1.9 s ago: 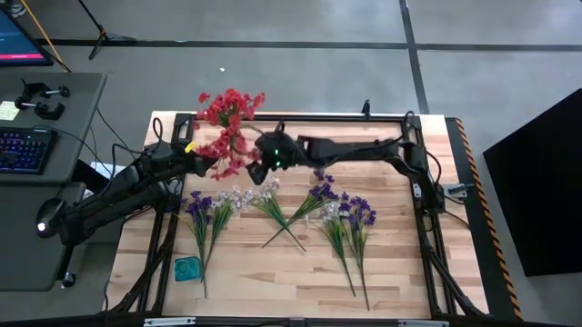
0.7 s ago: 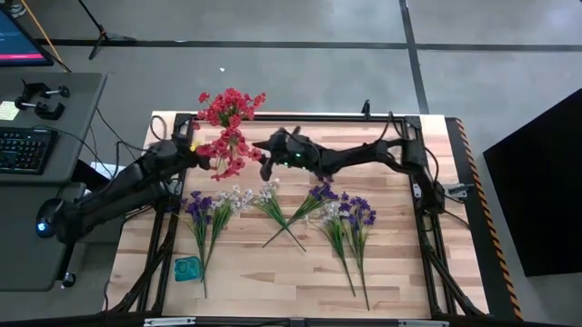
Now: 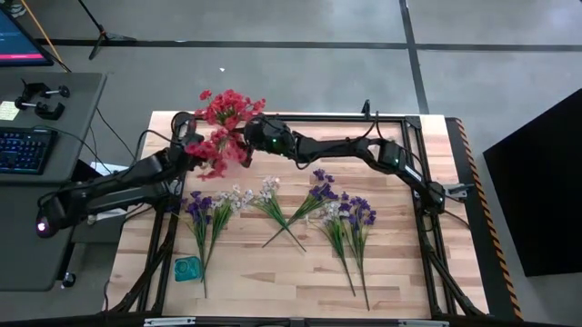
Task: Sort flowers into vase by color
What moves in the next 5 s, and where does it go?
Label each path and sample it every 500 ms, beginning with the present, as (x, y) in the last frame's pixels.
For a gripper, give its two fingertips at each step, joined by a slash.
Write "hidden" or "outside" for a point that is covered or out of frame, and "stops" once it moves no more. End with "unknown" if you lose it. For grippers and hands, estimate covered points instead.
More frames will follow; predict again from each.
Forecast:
red flower bunch: (219, 152) (220, 152) (220, 151) (220, 151) (224, 142) (229, 128) (231, 117) stops
robot's left gripper: (210, 145)/(218, 148) (214, 139)/(222, 143) (217, 133)/(226, 137) stops
robot's right gripper: (229, 138)/(232, 130) (227, 142)/(230, 133) (228, 141)/(231, 132) (228, 140)/(231, 131) (231, 132)/(231, 132) (234, 128)/(234, 128) (239, 127)/(239, 127) (242, 130)/(242, 130) (243, 132)/(243, 132) (239, 135)/(243, 130) (240, 132)/(247, 122)

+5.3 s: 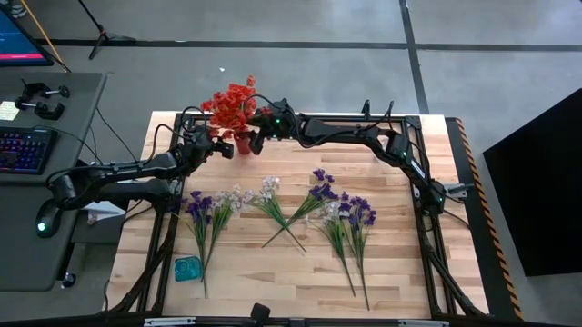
robot's left gripper: (216, 131)/(225, 134) (216, 131)/(225, 134) (216, 131)/(225, 134) (216, 131)/(225, 134) (216, 131)/(225, 134) (207, 131)/(217, 135) (202, 138)/(211, 142) (211, 183)/(218, 184) (224, 204)/(230, 209) (227, 203)/(231, 212) (232, 204)/(235, 212)
robot's right gripper: (241, 131)/(245, 123) (240, 126)/(240, 125) (240, 125)/(240, 124) (242, 127)/(242, 127) (243, 132)/(243, 132) (258, 123)/(260, 119) (295, 136)/(299, 125) (312, 148)/(314, 137) (313, 163)/(316, 152) (322, 195)/(327, 182) (357, 215)/(367, 208)

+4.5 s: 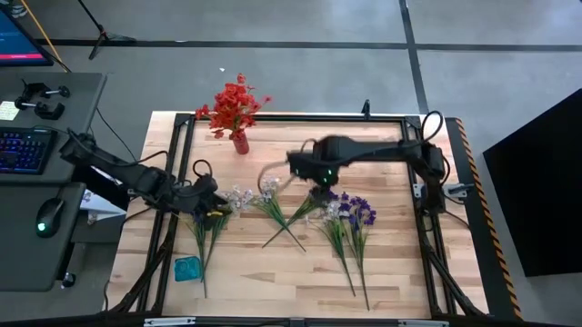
purple flower bunch: (359, 236) (359, 236) (359, 236) (359, 236) (359, 236) (370, 233) (376, 177) (395, 112) (414, 94) (412, 101) (403, 110)
robot's left gripper: (227, 203)/(231, 212) (232, 204)/(235, 212) (248, 209)/(250, 219) (254, 192)/(256, 202) (257, 177)/(261, 187) (256, 167)/(260, 175) (255, 160)/(260, 167) (255, 160)/(260, 167) (254, 155)/(260, 162) stops
robot's right gripper: (322, 195)/(327, 182) (357, 215)/(367, 208) (361, 260)/(372, 253) (355, 267)/(367, 261) (355, 266)/(367, 260) (365, 260)/(366, 259) (362, 226)/(362, 226) (385, 124)/(385, 124) (404, 110)/(404, 110) (394, 129)/(394, 129) (386, 136)/(392, 136)

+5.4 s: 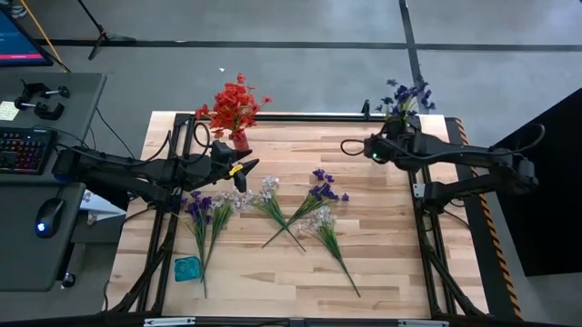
purple flower bunch: (310, 203) (310, 203) (310, 203) (311, 203) (313, 203) (312, 203) (312, 203) (321, 192) (343, 162) (365, 132) (403, 121)
robot's left gripper: (252, 152)/(259, 160) (254, 162)/(259, 171) (247, 162)/(251, 172) (248, 162)/(250, 173) (246, 163)/(247, 174) (245, 161)/(247, 172) (245, 159)/(247, 170) (242, 156)/(245, 166) (241, 144)/(245, 155) (246, 127)/(252, 134) (245, 124)/(251, 130)
robot's right gripper: (379, 137)/(394, 135) (355, 193)/(368, 190) (297, 212)/(309, 218) (288, 211)/(300, 220) (290, 210)/(302, 219) (291, 213)/(303, 223) (288, 214)/(300, 223) (305, 217)/(306, 218) (318, 182)/(318, 182) (355, 156)/(355, 156) (390, 141)/(390, 141)

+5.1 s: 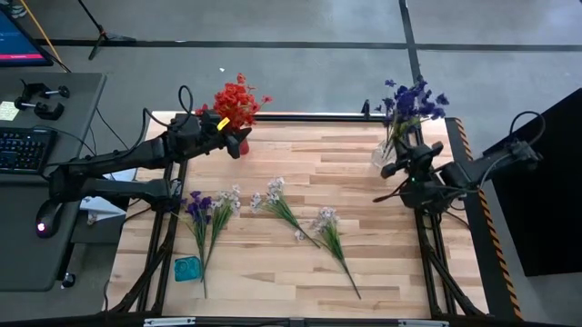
purple flower bunch: (412, 120) (425, 118) (427, 117) (415, 112) (418, 105) (415, 107) (412, 109) (416, 108) (423, 105) (426, 104) (420, 108)
robot's left gripper: (245, 123)/(251, 129) (244, 122)/(251, 128) (244, 122)/(251, 128) (244, 123)/(251, 128) (244, 122)/(251, 128) (236, 108)/(244, 114) (236, 106)/(244, 112) (237, 125)/(242, 132) (222, 138)/(226, 146) (237, 199)/(237, 201) (273, 195)/(273, 195)
robot's right gripper: (394, 137)/(394, 137) (406, 132)/(406, 132) (409, 130)/(409, 130) (391, 135)/(391, 135) (390, 124)/(390, 124) (400, 124)/(400, 124) (399, 119)/(399, 119) (399, 120)/(399, 120) (405, 118)/(405, 118) (406, 118)/(406, 118) (402, 124)/(402, 124)

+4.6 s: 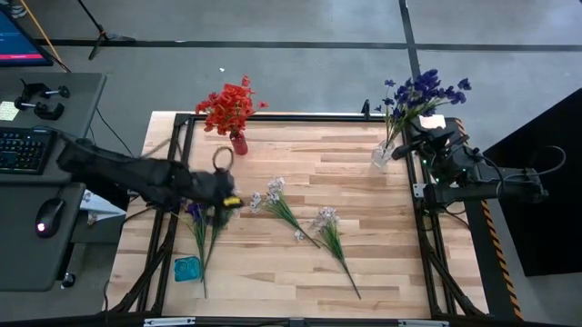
purple flower bunch: (400, 114) (400, 114) (400, 114) (400, 114) (399, 114) (398, 116) (371, 170) (353, 208) (342, 232) stops
purple flower bunch: (426, 104) (418, 109) (416, 109) (413, 110) (406, 120) (393, 134) (362, 182) (343, 211) (331, 228) stops
clear glass vase: (384, 153) (384, 153) (384, 153) (384, 153) (384, 153) (384, 155) (377, 168) (371, 177) (367, 182) hidden hidden
robot's left gripper: (245, 203)/(245, 203) (274, 193)/(274, 193) (276, 190)/(276, 190) (276, 190)/(276, 190) (275, 190)/(275, 190) (260, 170)/(260, 170) (256, 157)/(256, 157) (255, 154)/(255, 154) (255, 153)/(255, 153) (254, 152)/(254, 152) (253, 147)/(253, 147)
robot's right gripper: (404, 119)/(404, 119) (403, 123)/(403, 123) (400, 125)/(400, 125) (399, 126)/(400, 125) (393, 127)/(405, 124) (379, 147)/(389, 141) (376, 184)/(379, 176) (376, 170)/(381, 164) (359, 189)/(362, 178) (363, 192)/(359, 180) (366, 196)/(359, 186)

